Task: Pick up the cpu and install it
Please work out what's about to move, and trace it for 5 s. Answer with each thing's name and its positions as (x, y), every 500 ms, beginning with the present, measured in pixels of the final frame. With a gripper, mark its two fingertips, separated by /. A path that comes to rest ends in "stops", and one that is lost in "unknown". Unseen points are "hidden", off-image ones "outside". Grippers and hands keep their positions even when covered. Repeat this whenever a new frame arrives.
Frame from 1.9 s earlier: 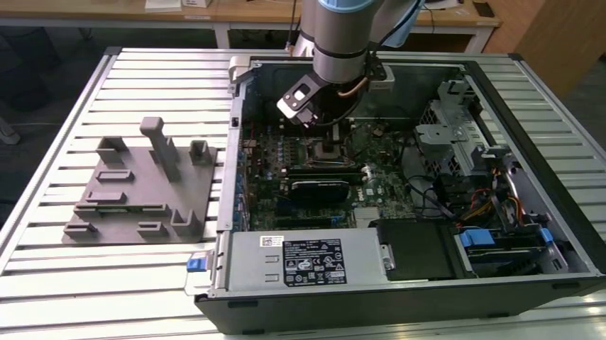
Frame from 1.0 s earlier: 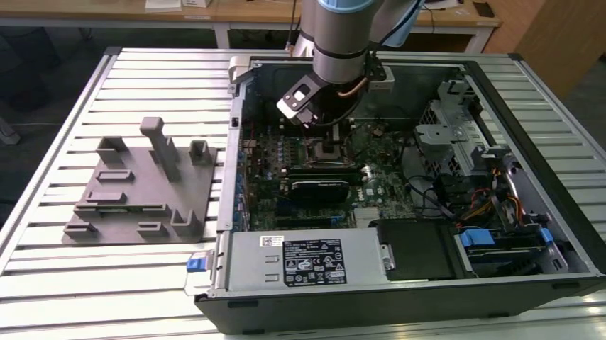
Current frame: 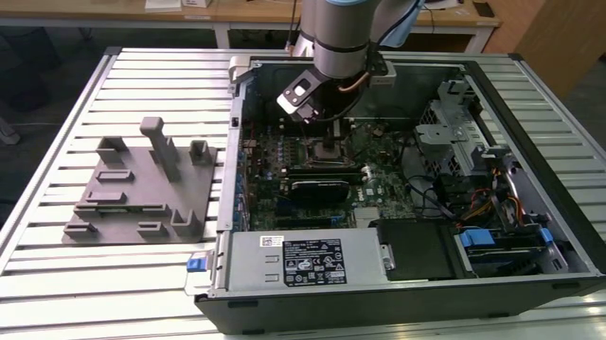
gripper: (327, 151)/(327, 151) (328, 147)/(328, 147) (329, 141)/(329, 141) (331, 136)/(331, 135) (331, 133)/(331, 133) (331, 133)/(331, 133) (331, 133)/(331, 133) (332, 132)/(332, 132) (332, 132)/(332, 131) (337, 131)/(337, 131) (341, 130)/(341, 130)

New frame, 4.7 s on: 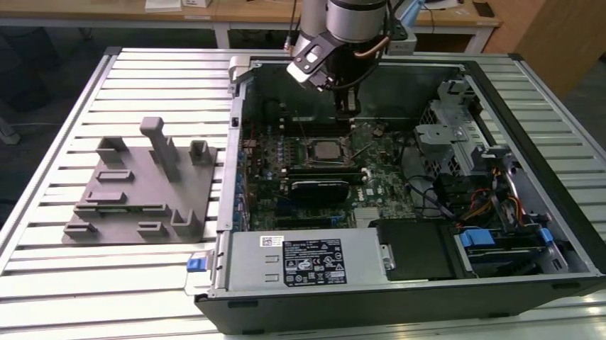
gripper: (339, 131)/(339, 130) (344, 129)/(344, 129) (351, 127)/(351, 127) (360, 126)/(360, 126) (368, 126)/(368, 126) (374, 126)/(374, 126) (378, 127)/(378, 127) (379, 131)/(379, 131) (379, 135)/(379, 135) (377, 137)/(377, 137) (374, 139)/(374, 138)

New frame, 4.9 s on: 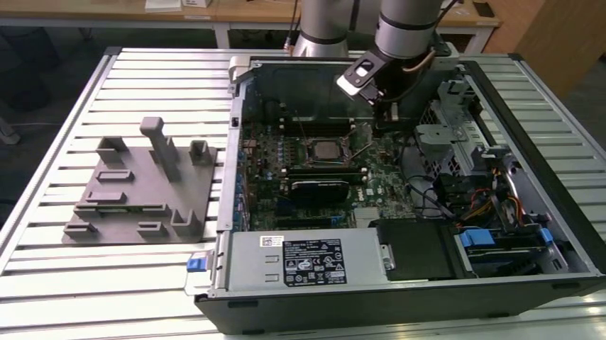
metal CPU socket load plate: (361, 138) (357, 138) (353, 137) (350, 137) (345, 138) (340, 141) (334, 145) (329, 148) stops
gripper: (375, 139)/(375, 138) (372, 139)/(372, 139) (367, 140)/(367, 140) (362, 141)/(362, 141) (356, 142)/(356, 142) (351, 143)/(351, 143) (350, 143)/(350, 143) (349, 144)/(349, 144) (349, 145)/(349, 144) (346, 145)/(346, 145) (343, 146)/(342, 145)

